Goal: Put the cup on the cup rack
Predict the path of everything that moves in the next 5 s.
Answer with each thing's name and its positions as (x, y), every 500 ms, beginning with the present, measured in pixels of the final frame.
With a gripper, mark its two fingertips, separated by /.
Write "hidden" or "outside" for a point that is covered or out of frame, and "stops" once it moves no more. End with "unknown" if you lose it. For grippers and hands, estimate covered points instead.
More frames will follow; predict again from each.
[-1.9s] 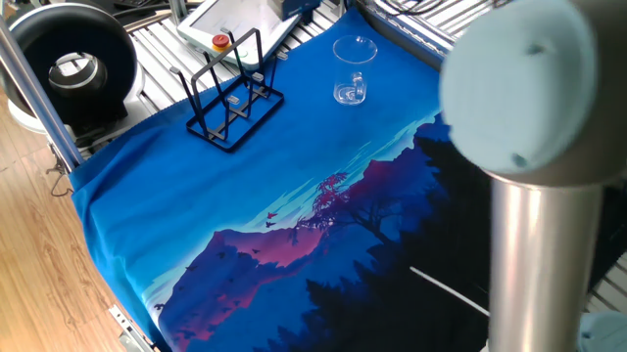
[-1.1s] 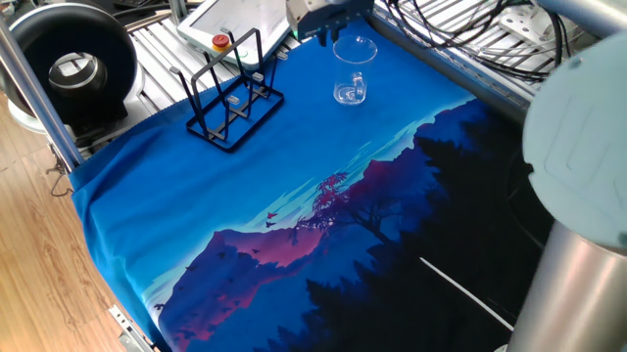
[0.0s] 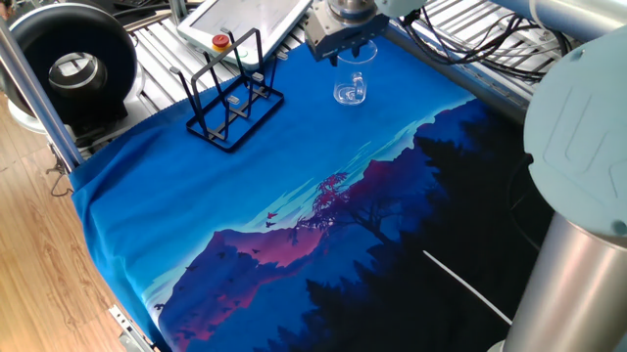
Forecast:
gripper: (337, 64)/(356, 56) (343, 63)/(361, 54) (338, 65)/(356, 56) (332, 58)/(349, 47) (336, 58)/(353, 47) (350, 67)/(369, 57) (355, 74)/(375, 67) (346, 77)/(366, 72) (350, 82)/(369, 77) (351, 85)/(370, 80) (346, 82)/(365, 77)

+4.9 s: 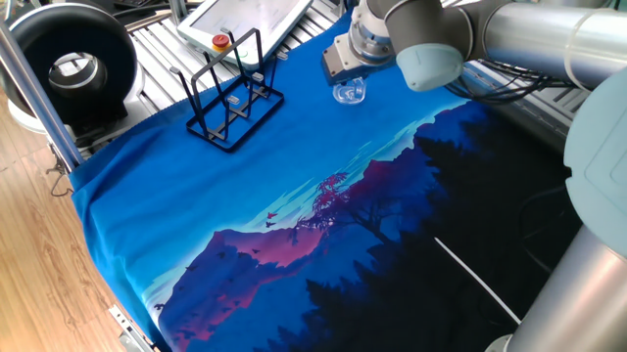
gripper: (345, 81)/(365, 76) (340, 79)/(359, 75) (340, 79)/(359, 75) (343, 83)/(363, 79) (346, 86)/(366, 82) (351, 89)/(362, 87) (343, 88)/(363, 83) (340, 82)/(360, 77) (340, 82)/(360, 77) (347, 92)/(367, 86) (356, 93)/(368, 89)

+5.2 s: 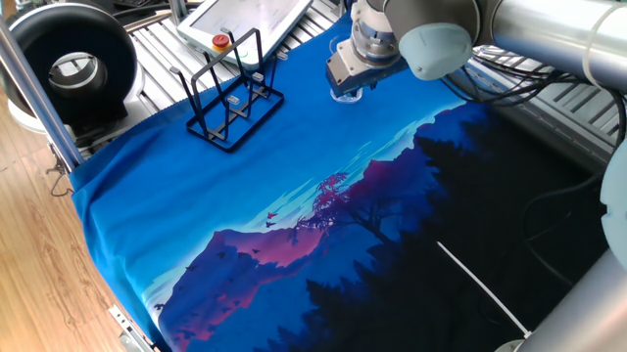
gripper: (359, 92)/(369, 89) (350, 94)/(370, 86) (343, 103)/(369, 92) (341, 101)/(359, 96) (342, 98)/(362, 95) (344, 98)/(363, 96) (343, 96)/(363, 95) (342, 95)/(362, 95) (345, 96)/(366, 97) (351, 98)/(361, 98) (350, 98)/(360, 98)

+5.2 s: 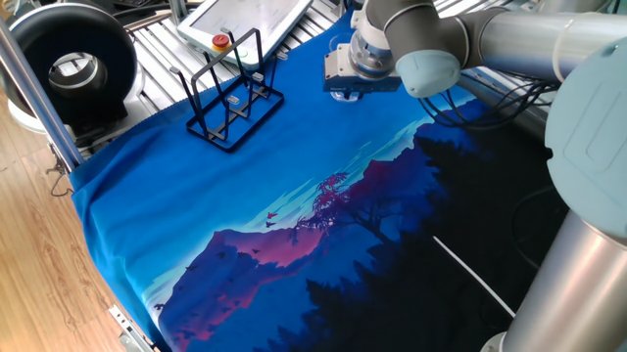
clear glass cup: (349, 68) (349, 68) (349, 68) (349, 68) (349, 68) (348, 68) (346, 67) (342, 66) (344, 68) (345, 72) (345, 82)
gripper: (349, 97)/(359, 98) (348, 92)/(358, 92) (347, 92)/(357, 93) (349, 94)/(359, 94) (349, 92)/(359, 93) (355, 94)/(358, 94) (351, 86)/(354, 87) (347, 83)/(351, 83) (351, 87)/(355, 87) stops

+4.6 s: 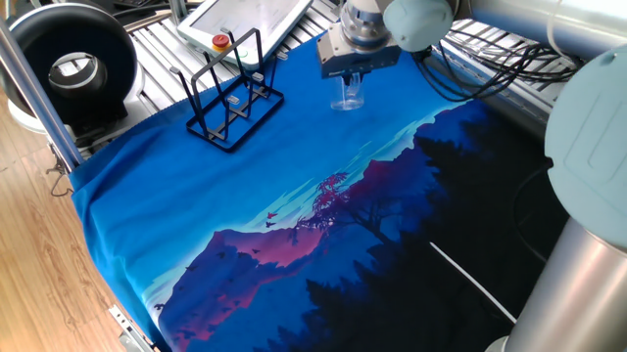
clear glass cup: (345, 72) (345, 84) (346, 96) (342, 106) (333, 117) (324, 127) (316, 130) (311, 131) (309, 130) (306, 131) (304, 132)
gripper: (353, 83)/(356, 82) (352, 87)/(356, 87) (352, 91)/(355, 90) (348, 98)/(351, 96) (342, 107)/(344, 105) (330, 116)/(332, 114) (325, 119)/(326, 117) (320, 119)/(321, 117) (317, 118)/(318, 116) (315, 117)/(316, 115) (308, 117)/(309, 115)

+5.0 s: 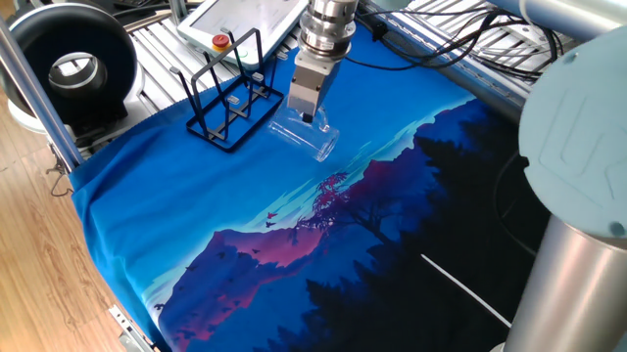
gripper: (307, 117)/(308, 115) (301, 118)/(302, 116) (293, 118)/(295, 117) (292, 118)/(293, 116) (297, 117)/(298, 116) (299, 120)/(300, 118) (302, 123)/(307, 117) (300, 123)/(305, 117) (302, 123)/(307, 117) (305, 122)/(310, 117) (306, 118)/(308, 116)

